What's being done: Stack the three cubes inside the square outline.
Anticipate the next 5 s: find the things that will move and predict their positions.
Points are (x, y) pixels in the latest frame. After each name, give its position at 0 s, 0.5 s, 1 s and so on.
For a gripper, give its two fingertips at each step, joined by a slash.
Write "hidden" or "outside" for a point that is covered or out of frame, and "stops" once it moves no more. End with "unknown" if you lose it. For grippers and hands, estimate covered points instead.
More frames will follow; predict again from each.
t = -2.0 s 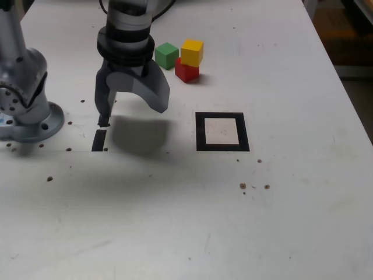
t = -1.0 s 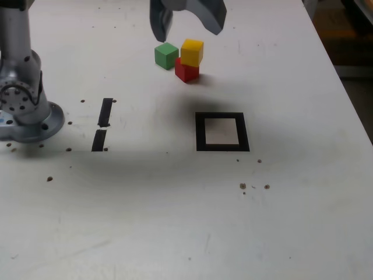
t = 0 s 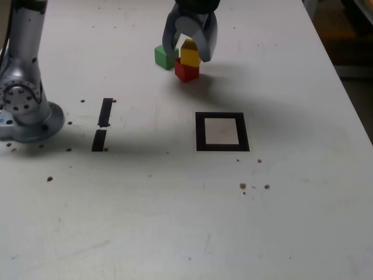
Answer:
yellow cube: (192, 53) (188, 51) (216, 52) (224, 63) (231, 74) (239, 85) stops
red cube: (187, 68) (187, 68) (187, 68) (187, 68) (187, 68) (187, 68) (184, 68) (180, 68) (193, 86) (205, 105) (218, 124)
gripper: (196, 62)/(176, 53) (193, 59)/(180, 53) (222, 59)/(207, 54) (247, 88)/(219, 77) (244, 77)/(200, 63) (210, 62)/(170, 60) (191, 74)/(171, 73) (178, 74)/(170, 74) (195, 84)/(184, 83) (212, 115)/(201, 113) (223, 131)/(205, 127)

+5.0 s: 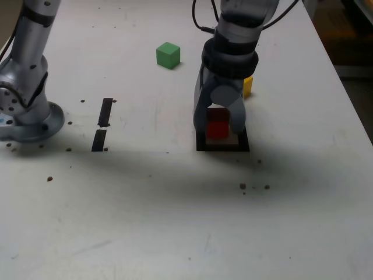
yellow cube: (239, 85) (239, 85) (239, 85) (239, 85) (235, 78) (223, 58) (223, 94) (222, 108) stops
gripper: (223, 131)/(205, 127) (248, 128)/(198, 118) (265, 82)/(219, 68) (256, 97)/(228, 81) (239, 89)/(229, 83) (226, 52)/(213, 48) (228, 104)/(214, 102) (226, 113)/(212, 111) (255, 115)/(206, 107) (222, 55)/(171, 48) (185, 44)/(146, 31)

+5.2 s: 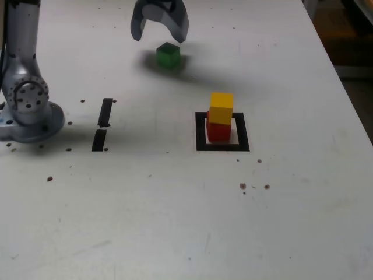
green cube: (168, 55) (166, 56) (166, 58) (168, 63) (167, 66) (166, 66) (166, 66) (172, 53) (196, 42) (221, 66) (225, 87)
gripper: (177, 49)/(140, 35) (176, 65)/(152, 55) (168, 65)/(158, 61) (196, 33)/(183, 31) (193, 62)/(144, 48) (188, 70)/(146, 61) (169, 77)/(148, 72) (164, 66)/(157, 65) (187, 47)/(180, 46) (217, 72)/(209, 70) (222, 100)/(214, 99)

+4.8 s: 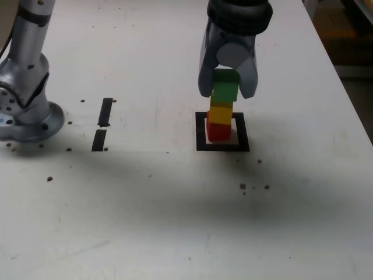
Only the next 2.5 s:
green cube: (226, 85) (224, 90) (217, 90) stops
gripper: (221, 92)/(213, 90) (221, 96)/(212, 95) (244, 99)/(203, 90) (256, 97)/(203, 86) (203, 80)/(149, 67) (157, 102)/(105, 92)

